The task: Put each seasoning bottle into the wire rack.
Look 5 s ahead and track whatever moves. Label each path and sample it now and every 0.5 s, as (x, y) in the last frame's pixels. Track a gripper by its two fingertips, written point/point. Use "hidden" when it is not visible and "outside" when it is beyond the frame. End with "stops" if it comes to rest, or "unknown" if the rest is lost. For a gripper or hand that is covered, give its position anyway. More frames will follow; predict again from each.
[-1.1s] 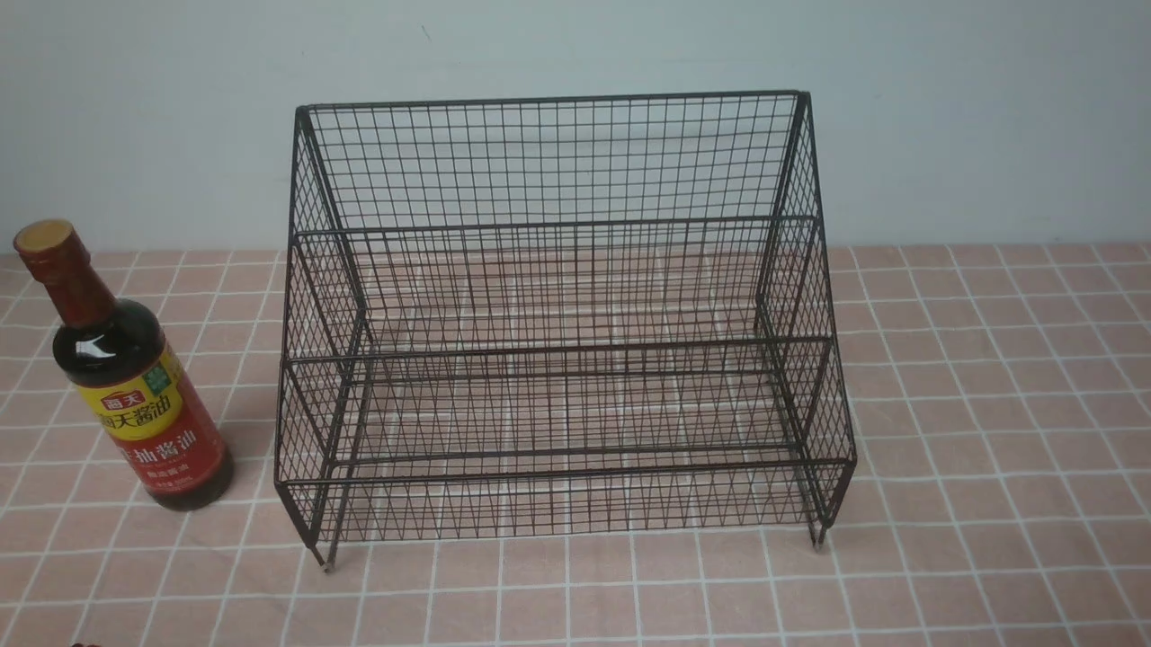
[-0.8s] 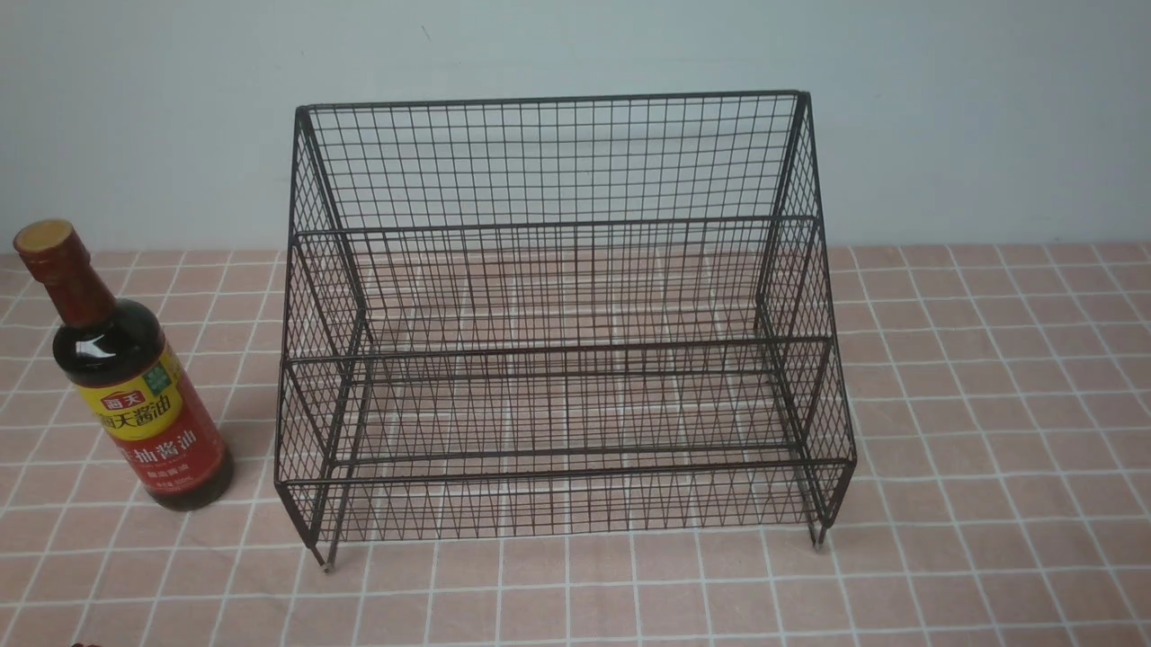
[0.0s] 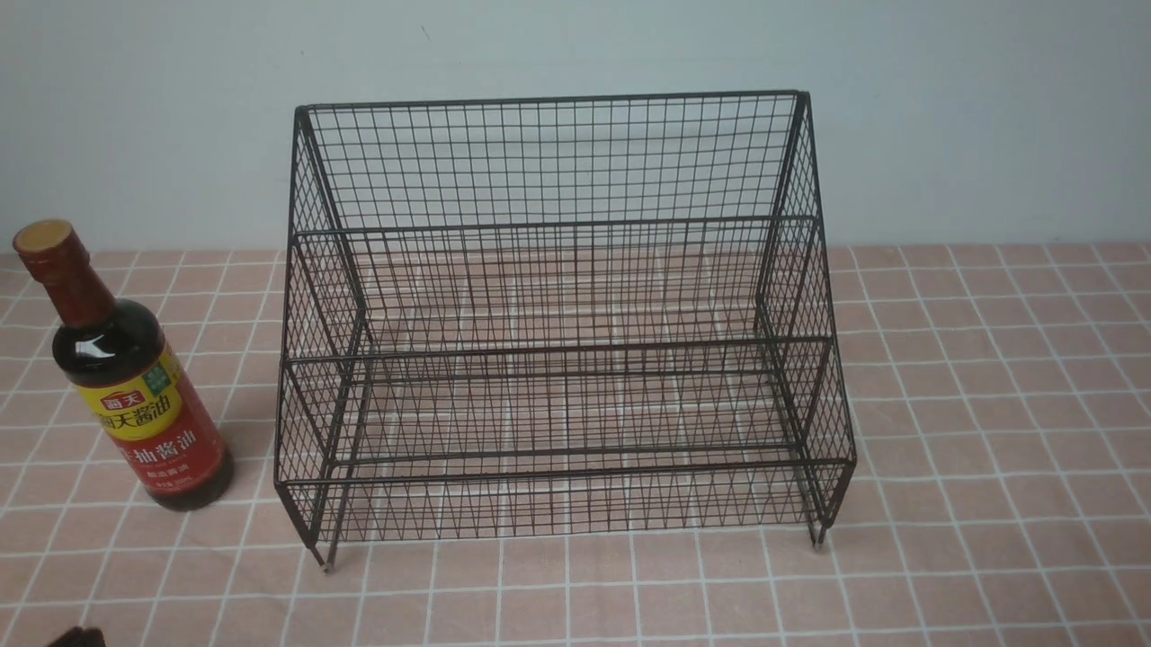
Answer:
soy sauce bottle: (131, 381) (131, 381) (131, 381) (131, 381) (131, 381) (130, 382) (104, 332) (42, 192) (176, 116) (370, 164) (457, 243)
robot's left gripper: outside outside outside outside/(12, 179) outside/(86, 227) (3, 261)/(99, 242) (31, 252)/(80, 243) outside outside outside (454, 49)/(497, 50)

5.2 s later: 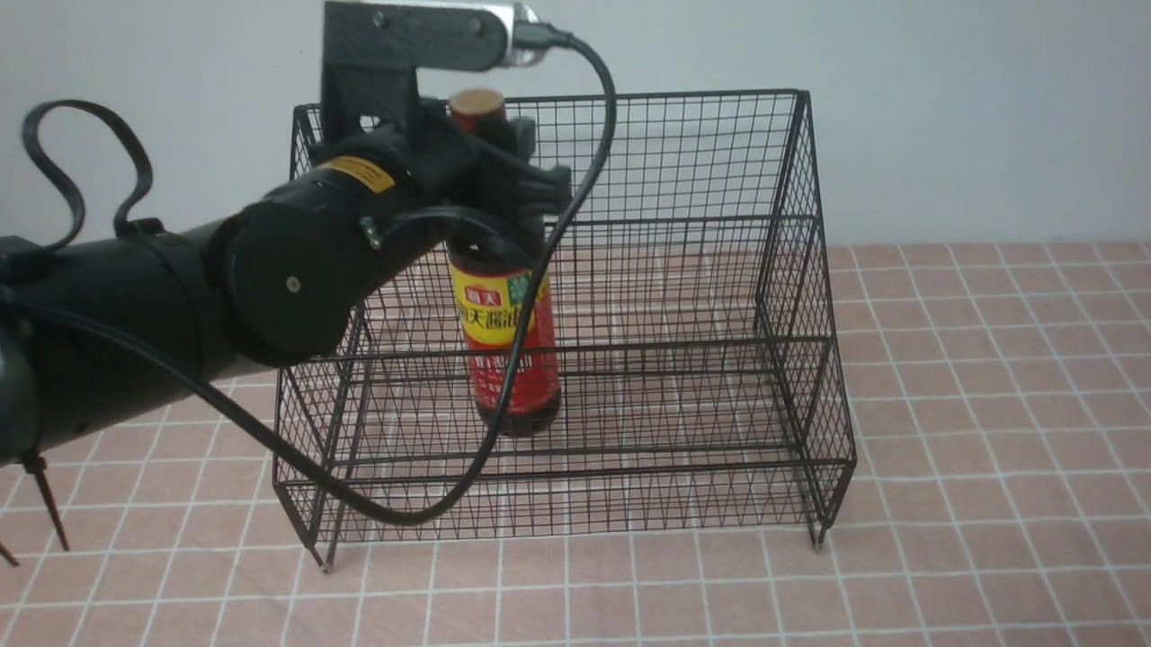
soy sauce bottle: (498, 280) (511, 298) (518, 306) stops
robot's left gripper: (488, 125)/(529, 129) (502, 155)/(542, 159) (475, 96)/(547, 107) (382, 52)/(382, 53) (255, 23)/(255, 23) outside (34, 598)/(34, 598) outside stops

